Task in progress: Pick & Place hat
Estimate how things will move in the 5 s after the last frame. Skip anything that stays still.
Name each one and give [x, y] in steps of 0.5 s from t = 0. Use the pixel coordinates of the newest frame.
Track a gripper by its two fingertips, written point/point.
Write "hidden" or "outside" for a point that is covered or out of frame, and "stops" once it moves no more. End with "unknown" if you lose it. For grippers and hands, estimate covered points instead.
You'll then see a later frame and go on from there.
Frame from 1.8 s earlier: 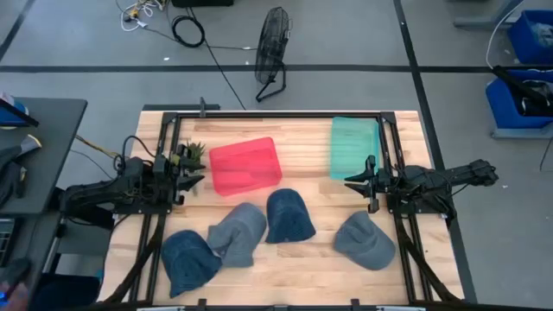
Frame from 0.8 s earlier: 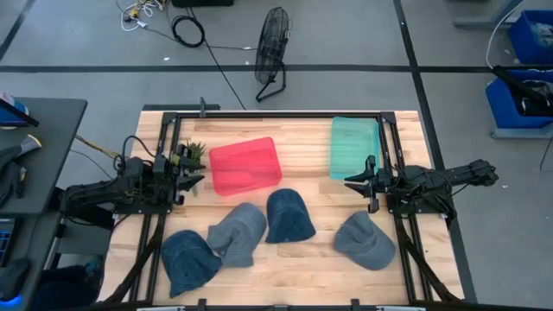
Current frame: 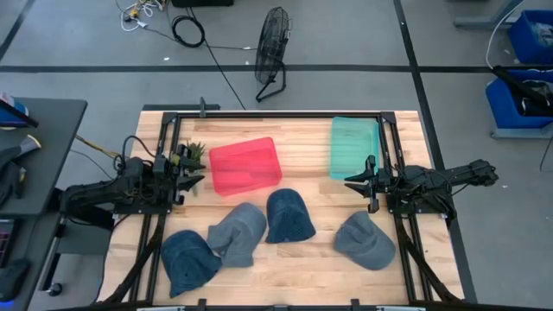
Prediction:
robot's left gripper: [205, 168]/[204, 176] [205, 168]/[204, 176] [206, 168]/[204, 176] [205, 168]/[204, 176] [205, 168]/[204, 176] [205, 168]/[204, 176] [205, 168]/[204, 176] [204, 167]/[203, 176] [205, 167]/[203, 176] [196, 141]/[198, 149] [217, 163]/[217, 171]

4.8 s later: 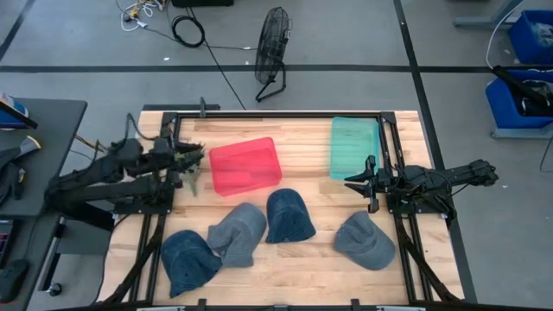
grey cap: [238, 235] [238, 235] [238, 235] [239, 235] [245, 226] [249, 193] [244, 161] [244, 165] [251, 172] stops
robot's left gripper: [205, 148]/[206, 157] [227, 193]/[225, 200] [238, 209]/[235, 219] [242, 220]/[239, 231] [245, 228]/[245, 229] [249, 180]/[249, 180] [247, 149]/[247, 149] [250, 163]/[249, 164] [255, 164]/[254, 166] [258, 155]/[257, 163] [249, 138]/[249, 146]
robot's right gripper: [345, 185]/[345, 180] [345, 185]/[345, 180] [345, 185]/[345, 180] [345, 185]/[344, 180] [345, 184]/[344, 180] [345, 184]/[344, 180] [345, 182]/[345, 177] [345, 182]/[345, 177] [345, 182]/[345, 177] [346, 174]/[346, 170] [349, 173]/[349, 166]

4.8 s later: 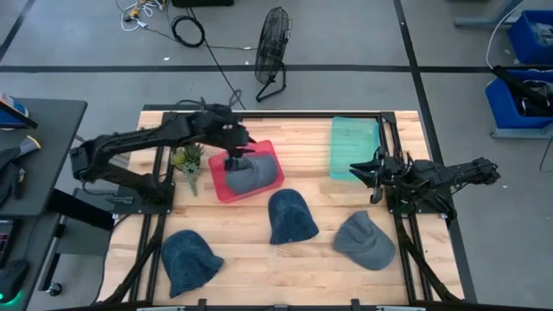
grey cap: [364, 241] [364, 241] [364, 241] [364, 241] [368, 240] [361, 243] [349, 238] [319, 208] [310, 200] [306, 197] [303, 190]
robot's left gripper: [256, 143]/[255, 151] [247, 137]/[246, 145] [247, 137]/[246, 145] [246, 139]/[245, 147] [244, 140]/[244, 148] [244, 140]/[244, 148] [247, 152]/[245, 159] [273, 188]/[270, 195] [300, 184]/[299, 192] [301, 184]/[301, 191] [301, 183]/[301, 183]
robot's right gripper: [350, 171]/[350, 166] [338, 201]/[338, 195] [362, 237]/[369, 236] [366, 242]/[375, 242] [369, 242]/[376, 242] [373, 232]/[373, 232] [359, 233]/[360, 233] [327, 203]/[327, 203] [318, 193]/[318, 193] [314, 194]/[314, 194] [313, 192]/[314, 191]

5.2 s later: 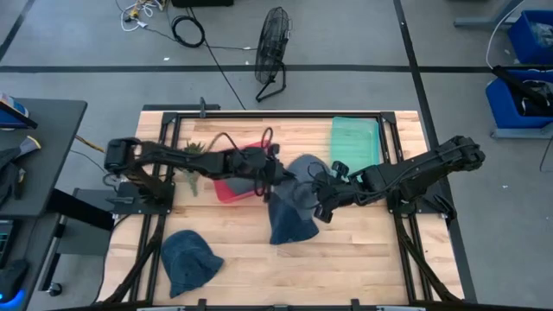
grey cap: [301, 185] [253, 160] [246, 165] [245, 172] [246, 176] stops
robot's left gripper: [295, 176]/[295, 176] [248, 150]/[248, 150] [239, 158]/[239, 158] [242, 163]/[242, 163] [245, 159]/[245, 159] [248, 170]/[247, 171] [247, 158]/[246, 165] [244, 151]/[243, 160] [237, 148]/[236, 157] stops
robot's right gripper: [314, 193]/[316, 188] [318, 191]/[323, 181] [318, 191]/[323, 182] [318, 191]/[323, 182] [318, 191]/[322, 182] [317, 190]/[322, 181] [317, 190]/[321, 181] [308, 205]/[311, 196] [299, 217]/[301, 208] [291, 222]/[292, 212] [296, 212]/[296, 209]

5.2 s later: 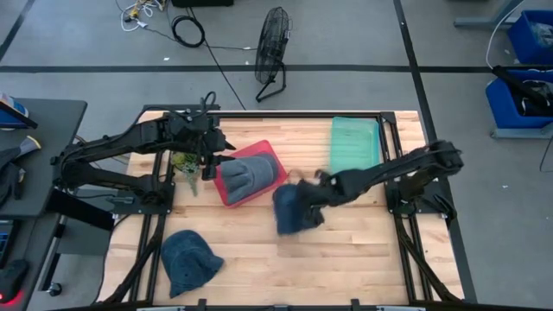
dark blue denim cap: [296, 209] [350, 145] [355, 145] [357, 145] [353, 144] [343, 140] [344, 141] [345, 143] [344, 147] stops
robot's left gripper: [236, 149]/[236, 158] [236, 150]/[235, 158] [236, 150]/[235, 158] [236, 150]/[235, 158] [236, 150]/[235, 158] [235, 151]/[235, 159] [234, 151]/[234, 159] [234, 151]/[234, 159] [235, 151]/[234, 159] [223, 184]/[221, 192] [193, 228]/[194, 235]
robot's right gripper: [304, 200]/[305, 199] [365, 145]/[365, 145] [363, 145]/[364, 144] [375, 145]/[375, 145] [360, 140]/[360, 140] [353, 137]/[356, 134] [347, 137]/[352, 132] [332, 142]/[333, 141] [340, 142]/[340, 142] [329, 148]/[329, 147] [334, 158]/[334, 157]

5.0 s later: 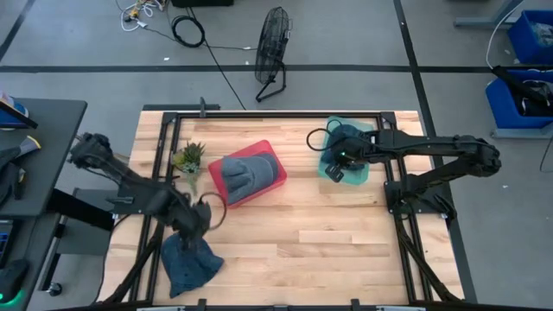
dark blue denim cap: [190, 262] [190, 262] [190, 261] [197, 256] [221, 229] [260, 180] [293, 152] [298, 151] [302, 149] stops
robot's left gripper: [193, 228]/[194, 235] [185, 238]/[189, 252] [189, 247]/[192, 260] [191, 247]/[190, 253] [222, 226]/[222, 226] [260, 174]/[260, 174] [295, 146]/[295, 147] [304, 142]/[303, 142] [305, 145]/[305, 146] [304, 151]/[304, 151] [304, 145]/[303, 145]
robot's right gripper: [334, 158]/[334, 157] [335, 161]/[335, 161] [333, 161]/[334, 161] [333, 160]/[333, 160] [318, 161]/[318, 160] [320, 170]/[323, 164] [322, 163]/[326, 155] [310, 160]/[312, 152] [307, 157]/[310, 147] [309, 157]/[311, 151] [314, 162]/[315, 160]

